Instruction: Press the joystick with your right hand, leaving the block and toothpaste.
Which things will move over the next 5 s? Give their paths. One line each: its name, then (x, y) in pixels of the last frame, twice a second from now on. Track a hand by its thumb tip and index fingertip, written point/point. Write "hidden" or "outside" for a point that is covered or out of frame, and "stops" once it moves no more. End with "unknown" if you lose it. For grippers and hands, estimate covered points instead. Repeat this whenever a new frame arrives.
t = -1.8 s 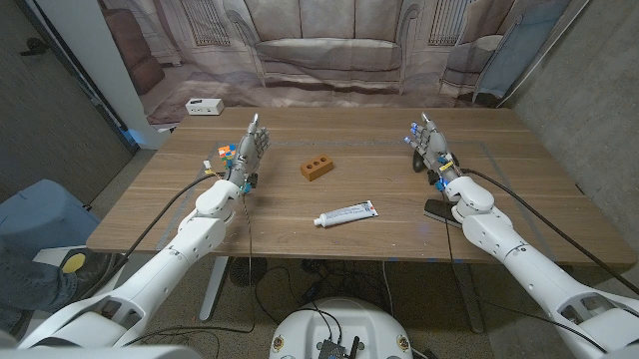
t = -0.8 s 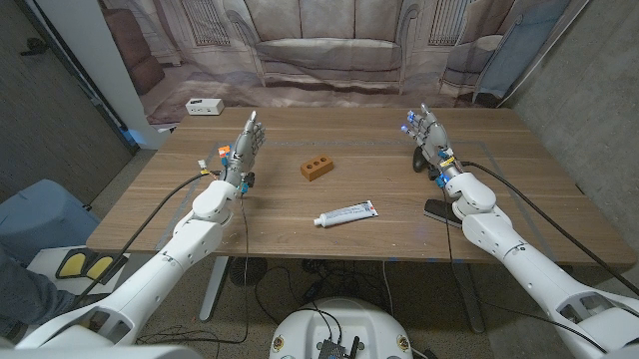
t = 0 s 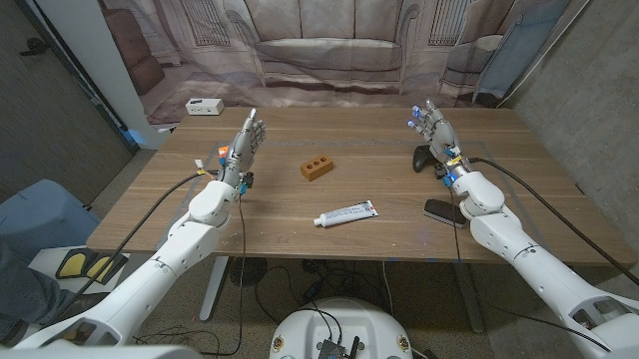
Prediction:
right robot hand: (427, 101)/(414, 108) (431, 100)/(418, 106) (435, 99)/(423, 104) (437, 98)/(428, 101) (435, 98)/(428, 100) (433, 99)/(429, 100) (429, 99)/(431, 99) (428, 101)/(432, 98) (426, 104)/(433, 98) stops

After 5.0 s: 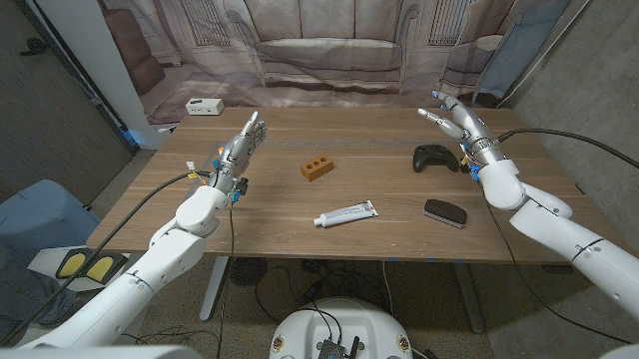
right robot hand: (419, 111)/(433, 93) (417, 114)/(432, 96) (415, 117)/(430, 99) (413, 120)/(428, 102) (411, 122)/(424, 107) (411, 123)/(421, 113) (411, 124)/(420, 118) (410, 125)/(418, 124) (409, 126)/(417, 127) (410, 128)/(416, 130) (412, 130)/(418, 132)

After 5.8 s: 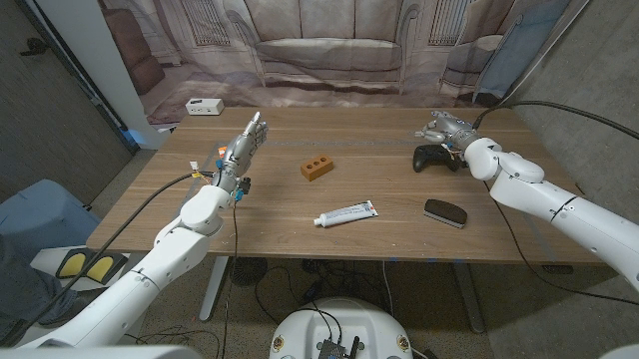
right robot hand: (415, 134)/(421, 135) (416, 137)/(424, 139) (417, 140)/(425, 142) (417, 141)/(425, 143) (417, 142)/(425, 144) (416, 143)/(424, 145) stops

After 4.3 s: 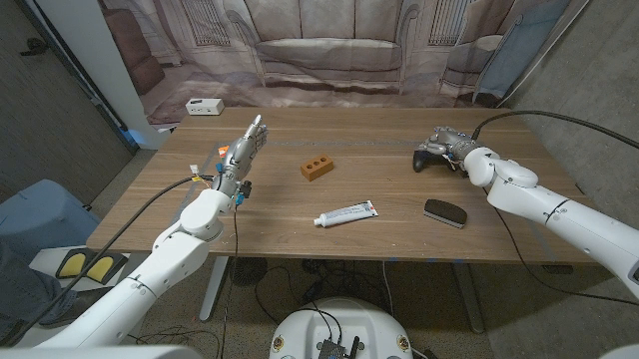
right robot hand: (416, 147)/(424, 148) (416, 147)/(424, 148) (416, 147)/(424, 148) (416, 148)/(423, 149) (417, 148)/(423, 149) (417, 148)/(423, 149) (418, 150)/(422, 148) (418, 150)/(421, 146) (418, 150)/(422, 141) (418, 149)/(424, 132) (418, 147)/(425, 126)

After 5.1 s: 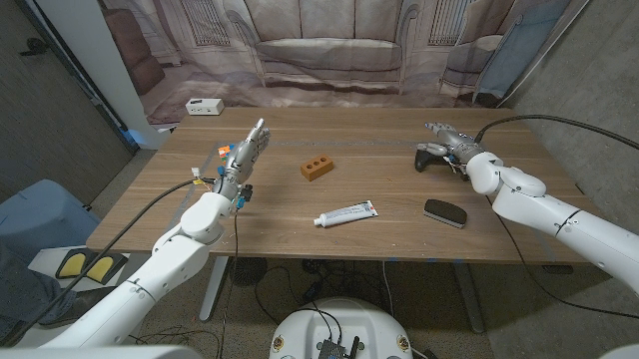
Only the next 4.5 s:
right robot hand: (417, 147)/(425, 125) (415, 142)/(424, 121) (411, 134)/(423, 116) (407, 126)/(421, 109) (407, 117)/(420, 104) (410, 110)/(420, 100) (415, 106)/(420, 100) (419, 104)/(419, 101) (423, 102)/(417, 104) (427, 100)/(415, 106)

